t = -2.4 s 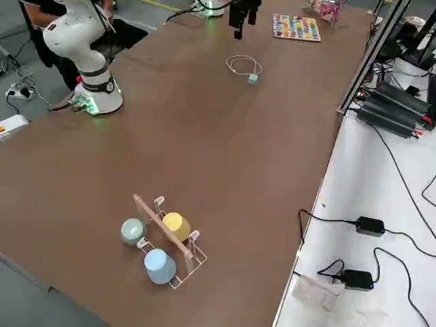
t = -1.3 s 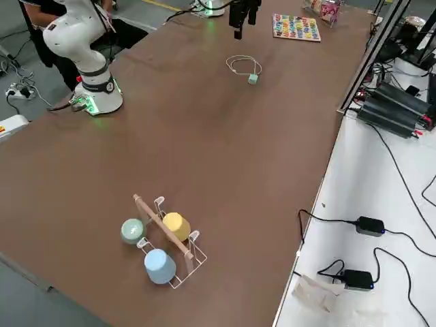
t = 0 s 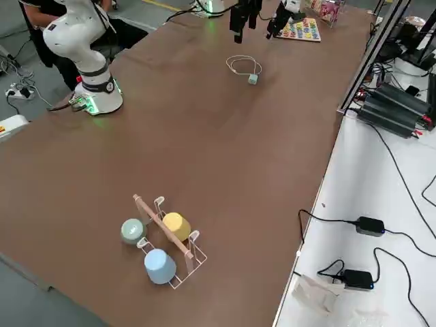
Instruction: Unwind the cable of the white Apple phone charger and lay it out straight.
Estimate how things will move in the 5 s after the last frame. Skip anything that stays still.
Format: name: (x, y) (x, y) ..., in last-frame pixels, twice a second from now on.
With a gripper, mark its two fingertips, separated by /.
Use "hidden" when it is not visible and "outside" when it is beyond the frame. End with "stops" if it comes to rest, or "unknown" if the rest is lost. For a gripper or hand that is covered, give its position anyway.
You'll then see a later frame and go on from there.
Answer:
robot's left gripper: (269, 36)/(275, 35) (267, 49)/(272, 46) (259, 54)/(265, 51) (260, 59)/(266, 56) (259, 61)/(264, 58) (259, 62)/(263, 59) (255, 64)/(260, 61) (258, 64)/(261, 62) (258, 63)/(259, 63) (260, 61)/(260, 61) (262, 52)/(263, 52)
robot's right gripper: (239, 42)/(252, 29) (237, 46)/(256, 36) (241, 50)/(265, 46) (245, 53)/(269, 53) (246, 54)/(269, 55) (245, 54)/(269, 54) (246, 54)/(269, 54) (246, 53)/(269, 54) (245, 53)/(269, 54) (244, 54)/(268, 55) (242, 50)/(265, 52)

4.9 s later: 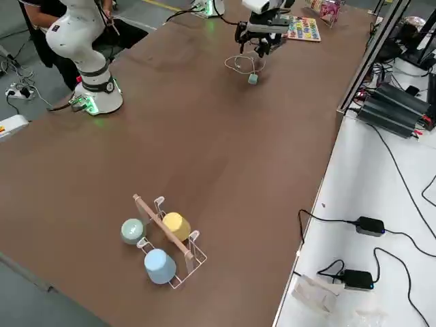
white phone charger with cable: (247, 68) (247, 66) (248, 64) (247, 61) (242, 56) (236, 55) (230, 55) (224, 55) stops
robot's left gripper: (262, 55)/(262, 55) (264, 43)/(264, 43) (265, 32)/(265, 32) (265, 20)/(265, 20) (246, 6)/(246, 6) (219, 2)/(220, 1) outside outside outside outside outside
robot's right gripper: (242, 52)/(265, 53) (241, 45)/(263, 46) (241, 45)/(263, 47) (241, 42)/(263, 44) (242, 44)/(264, 46) (244, 48)/(266, 50) (246, 58)/(267, 60) (247, 60)/(266, 62) (248, 66)/(266, 67) (248, 72)/(264, 71) (246, 71)/(262, 71)

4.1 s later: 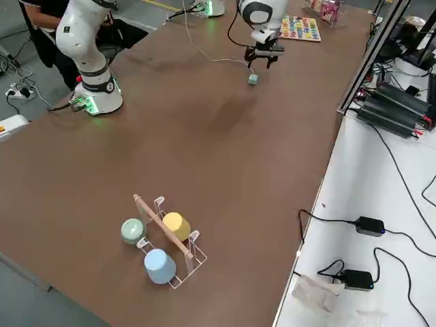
white phone charger with cable: (223, 54) (222, 54) (221, 53) (220, 53) (220, 54) (220, 54) (220, 55) (222, 55) (229, 55) (237, 56) (242, 56)
robot's right gripper: (249, 67)/(266, 68) (246, 72)/(262, 72) (246, 72)/(261, 72) (243, 75)/(259, 75) (241, 79)/(256, 78) (244, 80)/(255, 80) (247, 80)/(255, 80) (254, 82)/(261, 80) (273, 84)/(279, 80) (281, 86)/(284, 80) (282, 92)/(285, 86)

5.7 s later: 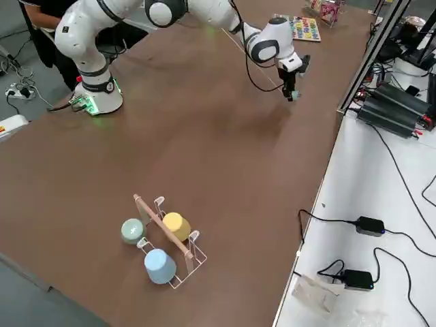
white phone charger with cable: (249, 56) (248, 61) (247, 66) (244, 69) (241, 71) (238, 73) stops
robot's right gripper: (291, 99)/(293, 94) (287, 104)/(289, 98) (285, 107)/(287, 101) (286, 109)/(289, 101) (293, 106)/(297, 95) (296, 107)/(298, 96) (298, 118)/(296, 105) (296, 102)/(294, 86) (255, 91)/(258, 74) (217, 89)/(227, 73) (206, 75)/(217, 59)

